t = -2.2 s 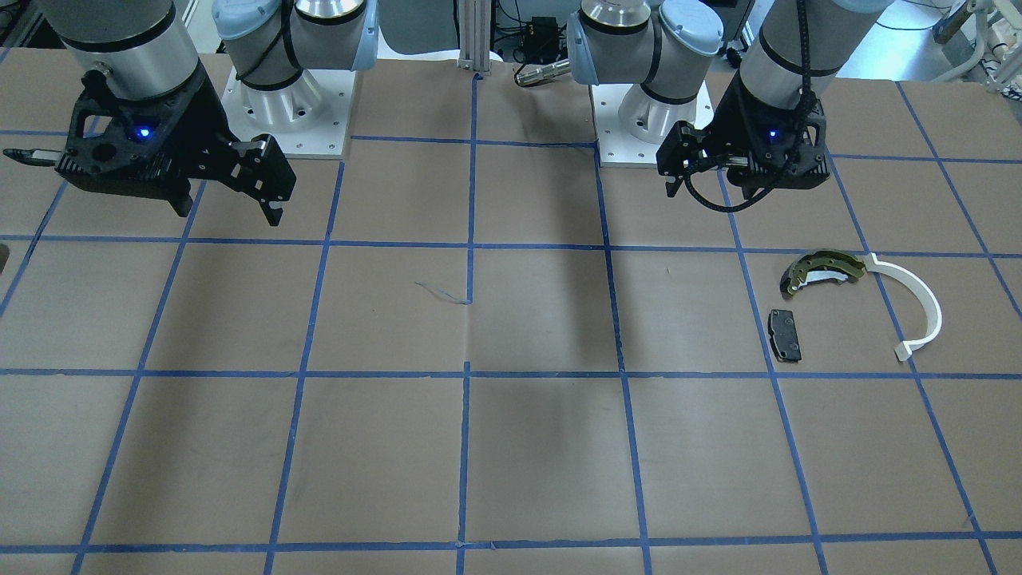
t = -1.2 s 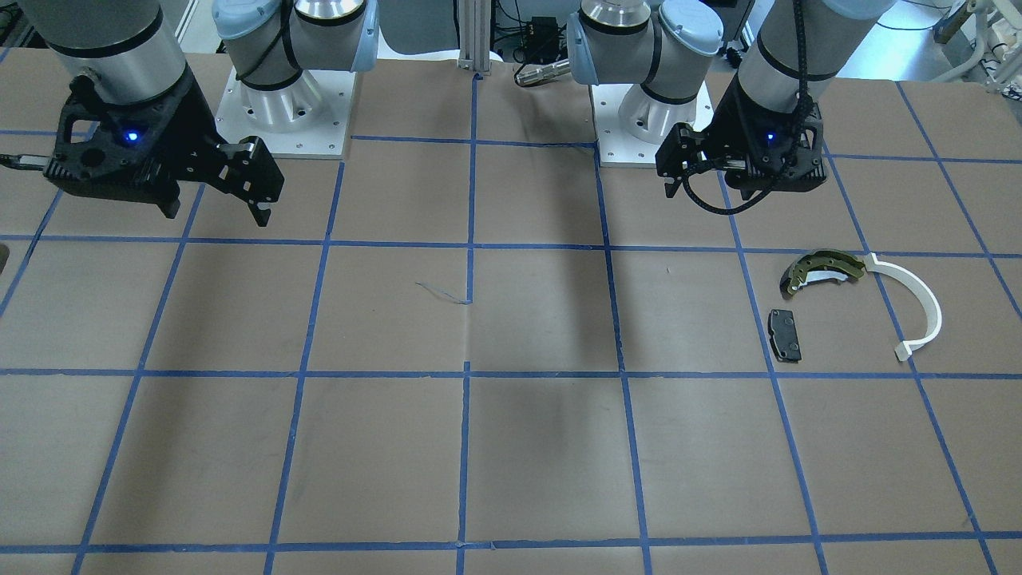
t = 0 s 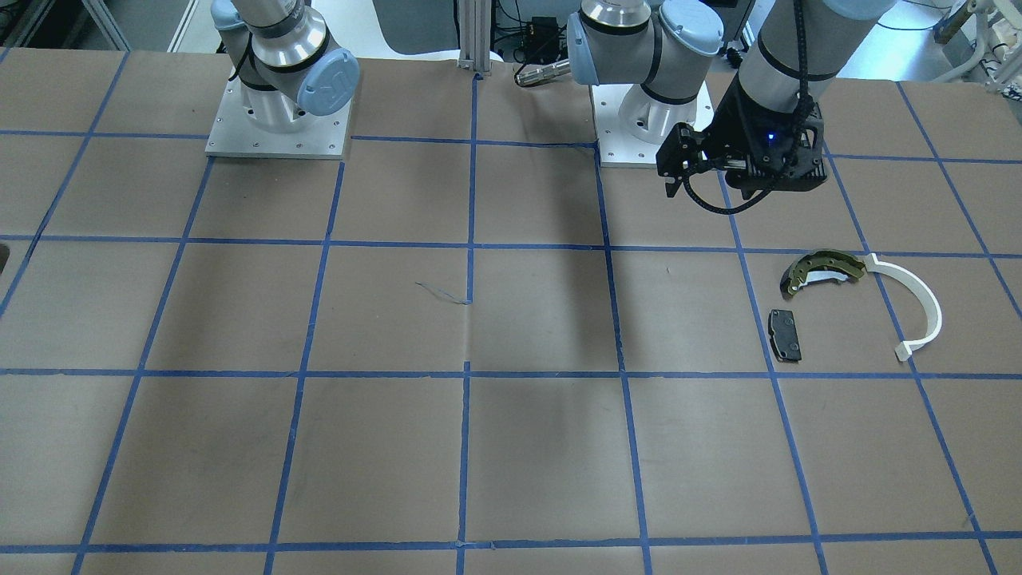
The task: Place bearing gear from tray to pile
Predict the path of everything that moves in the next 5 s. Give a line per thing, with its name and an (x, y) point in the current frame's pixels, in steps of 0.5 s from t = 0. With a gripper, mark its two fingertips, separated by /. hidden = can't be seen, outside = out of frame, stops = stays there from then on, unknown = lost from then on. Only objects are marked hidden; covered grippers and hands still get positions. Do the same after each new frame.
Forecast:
robot's right gripper: outside outside outside outside outside outside outside outside (187, 333)/(171, 336) (373, 311)/(358, 311) (475, 303)/(461, 302)

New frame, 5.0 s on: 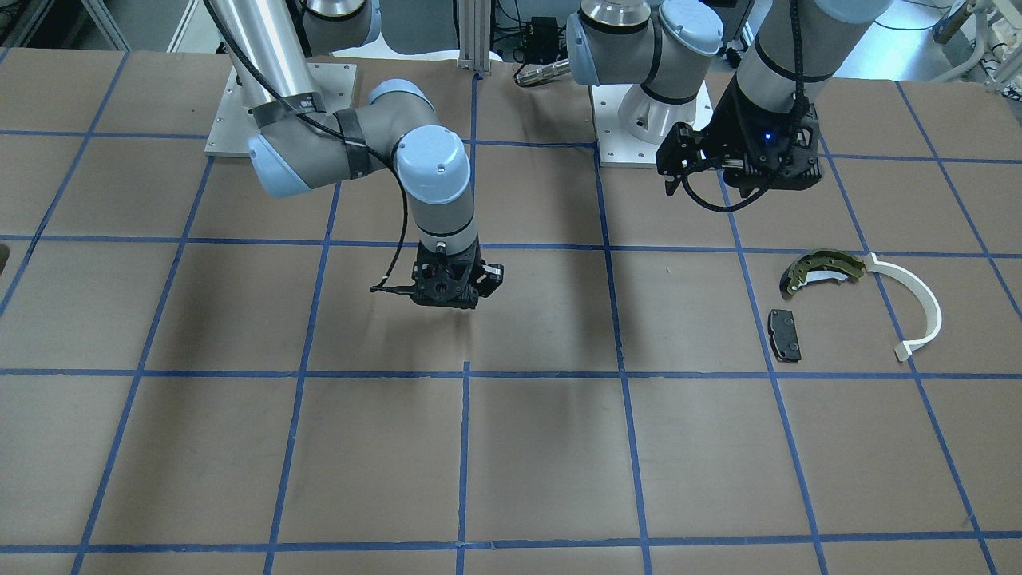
robot's left gripper: (736, 196)/(669, 194) (737, 196)/(670, 193) (738, 196)/(670, 193) (737, 196)/(670, 193) (740, 202)/(672, 199) (709, 228)/(642, 229) (612, 273)/(548, 273) (559, 303)/(501, 302) (534, 321)/(481, 318) (520, 325)/(479, 322) (514, 323)/(477, 320)
robot's right gripper: (471, 302)/(457, 301) (493, 311)/(478, 310) (434, 320)/(378, 318) (257, 340)/(189, 346) (77, 331)/(2, 341) outside outside outside outside outside outside

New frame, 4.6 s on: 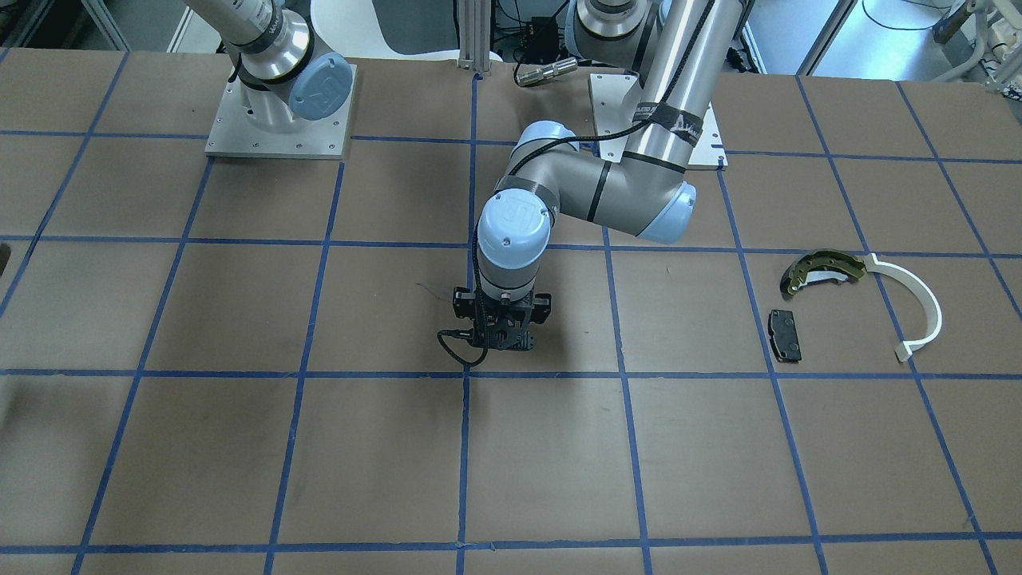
robot's left gripper: (520, 325)/(478, 322) (514, 323)/(477, 320) (504, 321)/(491, 320) (553, 325)/(539, 324) (706, 329)/(690, 330) (832, 328)/(816, 328) (854, 340)/(839, 340) (840, 331)/(827, 330) (836, 327)/(823, 326) (835, 327)/(816, 325) (856, 334)/(805, 330)
robot's right gripper: outside (7, 319)/outside (170, 333)/(160, 334) (338, 329)/(329, 327) (465, 320)/(457, 319) (487, 316)/(466, 314) (462, 339)/(405, 332) (378, 299)/(302, 294) (284, 215)/(196, 214) (279, 198)/(195, 191) (284, 191)/(204, 178)

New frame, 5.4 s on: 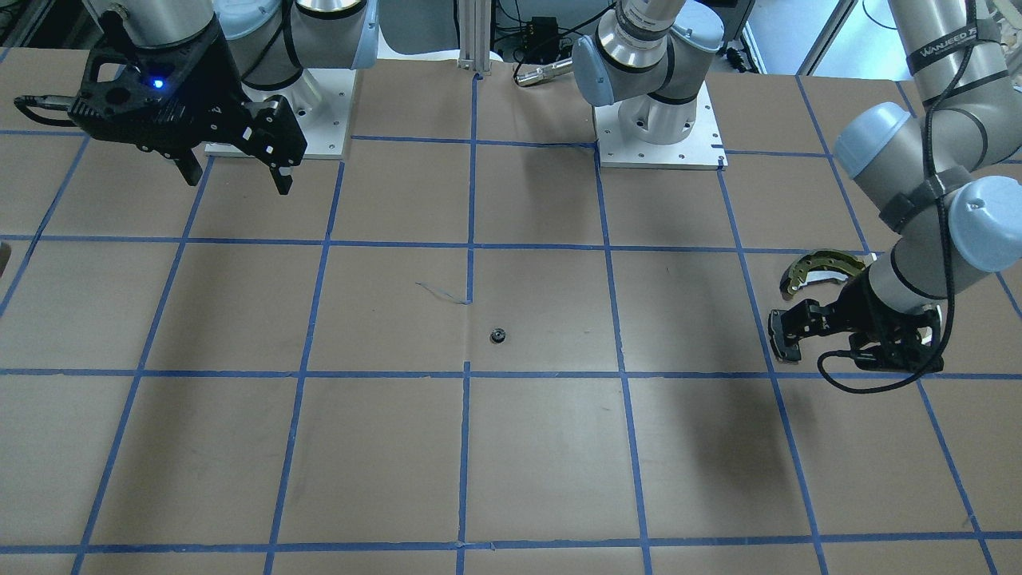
robot's left gripper: (843, 345)/(783, 342) (712, 345)/(649, 343) (596, 328)/(536, 322) (542, 331)/(485, 322) (533, 341)/(485, 332) (526, 341)/(488, 335) (524, 341)/(490, 335) (523, 342)/(489, 336) (515, 342)/(491, 337) (516, 343)/(502, 340) (626, 352)/(610, 350)
robot's right gripper: (282, 188)/(199, 180) (249, 193)/(164, 184) (241, 205)/(154, 196) (241, 209)/(151, 205) (248, 217)/(161, 212) (252, 219)/(167, 214) (242, 239)/(154, 234) (249, 231)/(163, 225) stops

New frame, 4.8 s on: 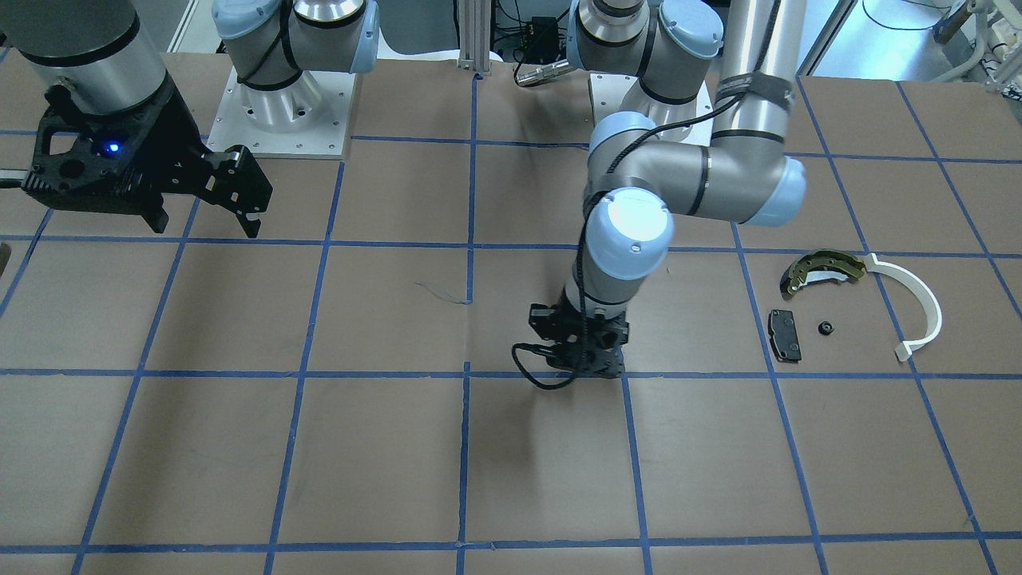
robot's left gripper: (570, 350)/(555, 347) (754, 351)/(738, 350) (882, 340)/(866, 339) (888, 338)/(874, 336) (866, 338)/(852, 336) (857, 332)/(843, 331) (853, 328)/(840, 327) (851, 329)/(837, 327) (878, 330)/(834, 326) (919, 333)/(861, 337) (914, 307)/(842, 314)

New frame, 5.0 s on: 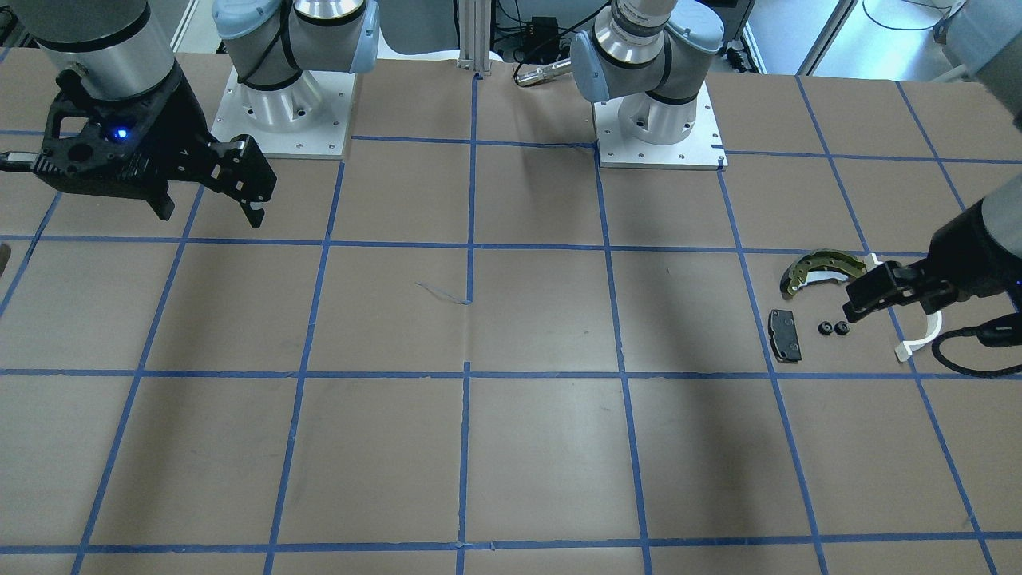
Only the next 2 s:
robot's left gripper: (916, 310)/(846, 317) (807, 288)/(725, 287) (741, 265)/(663, 260) (727, 233)/(653, 227) (729, 216)/(657, 211)

